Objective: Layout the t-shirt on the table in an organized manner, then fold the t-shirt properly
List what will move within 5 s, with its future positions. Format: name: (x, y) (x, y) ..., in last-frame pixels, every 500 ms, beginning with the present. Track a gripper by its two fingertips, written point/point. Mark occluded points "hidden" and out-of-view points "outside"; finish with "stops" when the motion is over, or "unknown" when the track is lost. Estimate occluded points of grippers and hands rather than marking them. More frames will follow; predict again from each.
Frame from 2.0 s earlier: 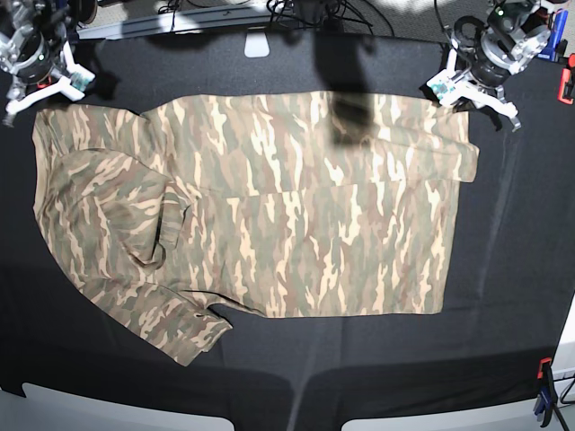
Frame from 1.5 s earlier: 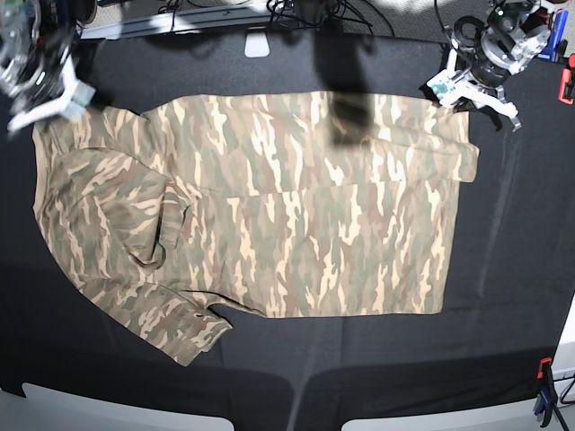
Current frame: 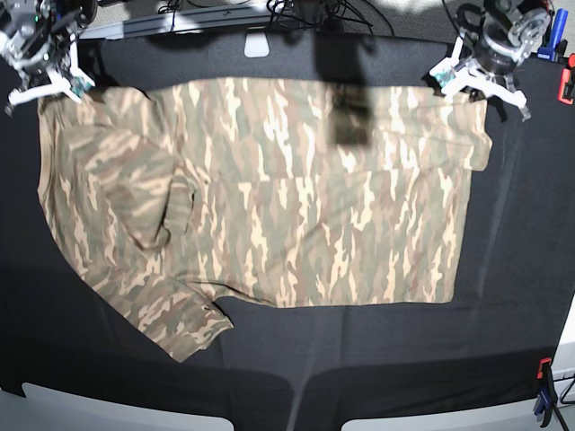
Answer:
camouflage t-shirt: (254, 198) (259, 185) (263, 175) stops
robot's left gripper: (477, 100)/(476, 99) (498, 82)/(497, 81) (499, 83)/(498, 82) (546, 80)/(528, 57) (566, 167)/(543, 149) (525, 290)/(495, 277) (487, 308)/(463, 306) (472, 280)/(453, 283) (454, 277)/(434, 279) (444, 281)/(443, 281) (443, 282)/(443, 282)
robot's right gripper: (60, 82)/(60, 83) (53, 72)/(52, 72) (54, 74)/(52, 76) (43, 92)/(26, 107) (35, 162)/(12, 169) (65, 238)/(40, 239) (91, 230)/(66, 228) (94, 225)/(70, 224) (94, 224)/(70, 223) (91, 231)/(66, 229) (104, 264)/(84, 260)

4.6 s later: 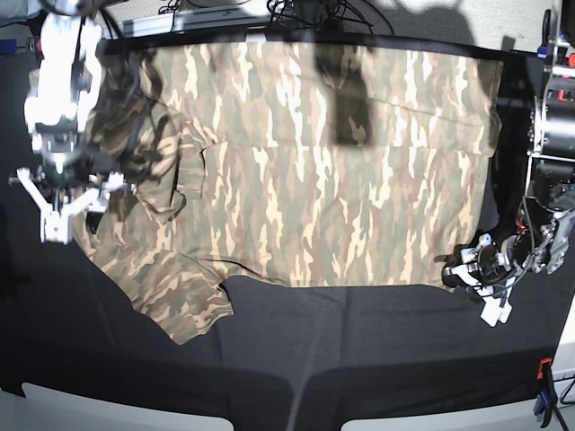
camouflage t-shirt: (263, 171) (263, 171) (263, 171) (265, 171) (266, 171) (268, 170) (264, 163) (259, 147) (258, 134) stops
robot's left gripper: (444, 282)/(443, 282) (443, 282)/(442, 282) (443, 282)/(443, 282) (443, 281)/(443, 281) (445, 282)/(445, 282) (445, 274)/(444, 274) (447, 243)/(447, 243) (450, 208)/(449, 207) (471, 195)/(470, 194) (470, 189)/(469, 189) (470, 189)/(469, 189)
robot's right gripper: (91, 233)/(67, 232) (110, 262)/(91, 258) (102, 258)/(84, 254) (104, 251)/(103, 251) (126, 258)/(125, 258) (126, 269)/(125, 269) (109, 235)/(108, 235) (76, 206)/(75, 206) (68, 189)/(67, 189) (81, 189)/(56, 195) (77, 267)/(49, 271)

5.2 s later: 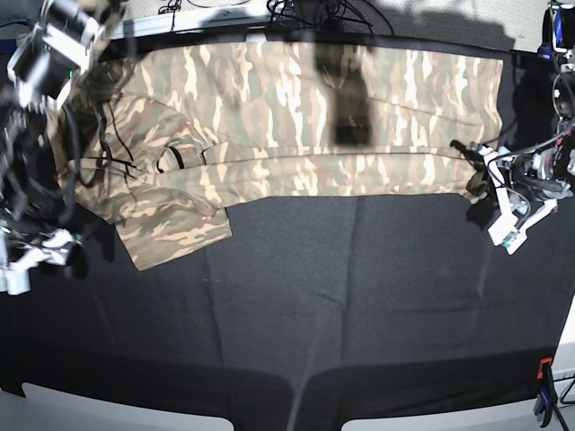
camouflage t-shirt: (258, 131) (258, 131) (258, 131) (259, 130) (262, 128) (267, 124) (265, 121) (263, 117) stops
robot's left gripper: (469, 190)/(469, 189) (468, 190)/(467, 189) (468, 190)/(467, 189) (468, 190)/(467, 189) (468, 189)/(467, 188) (467, 189)/(467, 189) (457, 144)/(456, 144) (452, 128)/(452, 127) (464, 108)/(463, 108) (465, 113)/(465, 112) (471, 119)/(471, 119)
robot's right gripper: (87, 272)/(62, 271) (138, 247)/(113, 249) (145, 249)/(142, 249) (153, 269)/(153, 270) (178, 199)/(178, 200) (145, 101)/(145, 102) (96, 77)/(95, 77) (84, 77)/(84, 77) (72, 75)/(72, 75) (64, 137)/(63, 137) (61, 153)/(60, 153)

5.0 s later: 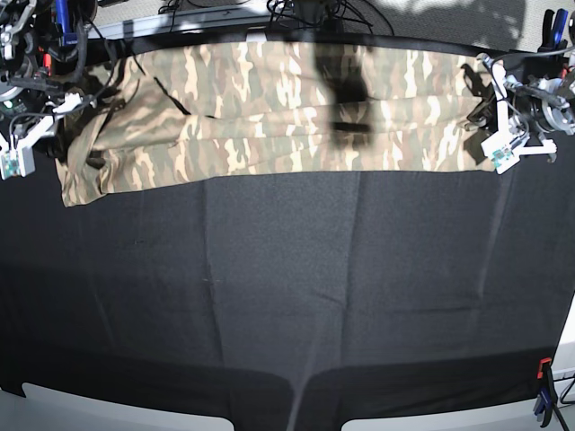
camouflage t-shirt: (264, 113) (264, 115) (264, 115) (264, 116) (264, 116) (264, 116) (264, 116) (264, 116) (264, 116) (266, 116) (288, 126)
robot's left gripper: (471, 119)/(471, 119) (476, 129)/(464, 114) (500, 144)/(484, 132) (511, 167)/(493, 158) (559, 186)/(522, 173) (517, 153)/(488, 144) (499, 115)/(481, 113) (475, 108)/(462, 106) (474, 120)/(460, 118) (469, 122)/(468, 122) (499, 166)/(498, 166)
robot's right gripper: (61, 153)/(60, 153) (72, 146)/(48, 152) (93, 178)/(68, 185) (133, 190)/(106, 197) (139, 184)/(113, 191) (151, 171)/(127, 179) (75, 156)/(53, 158) (65, 153)/(43, 154) stops

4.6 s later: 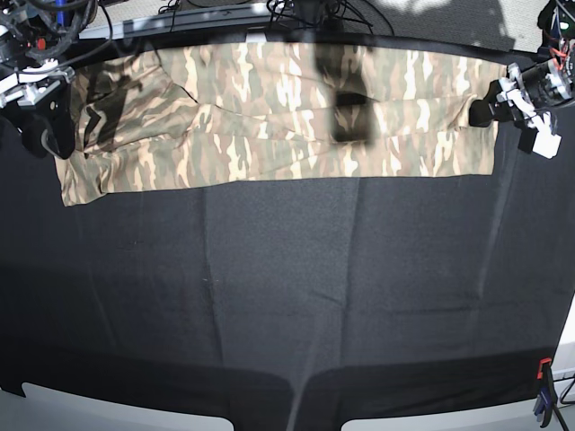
camouflage t-shirt: (267, 116) (293, 128) (315, 136) (301, 135) (278, 130) (269, 128) stops
robot's left gripper: (470, 122)/(469, 122) (507, 175)/(506, 175) (525, 190)/(523, 190) (459, 180)/(458, 179) (380, 171)/(378, 171) (324, 150)/(323, 149) (331, 164)/(316, 154) (331, 181)/(315, 167) (366, 216)/(342, 200) stops
robot's right gripper: (65, 153)/(43, 154) (65, 154)/(43, 155) (65, 154)/(43, 155) (66, 157)/(44, 158) (66, 157)/(44, 159) (66, 157)/(44, 158) (66, 157)/(44, 158) (65, 158)/(44, 159) (53, 131)/(32, 127) (62, 141)/(42, 135) (70, 140)/(42, 133)

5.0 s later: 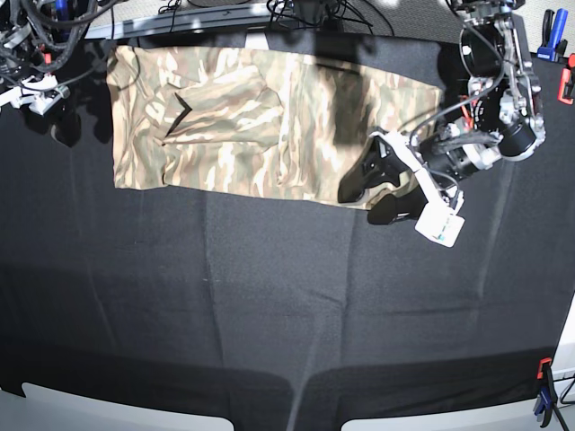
camouflage t-shirt: (268, 127) (268, 127) (268, 127) (268, 127) (274, 127) (273, 127) (264, 127) (178, 175) (151, 204) (180, 207) (199, 209)
robot's right gripper: (70, 140)/(42, 133) (94, 143)/(65, 135) (125, 144)/(94, 140) (142, 157)/(117, 150) (201, 156)/(173, 159) (187, 157)/(160, 158) (144, 165)/(143, 165) (59, 231)/(57, 231) (82, 256)/(81, 256) (153, 262)/(151, 262) (190, 266)/(186, 265)

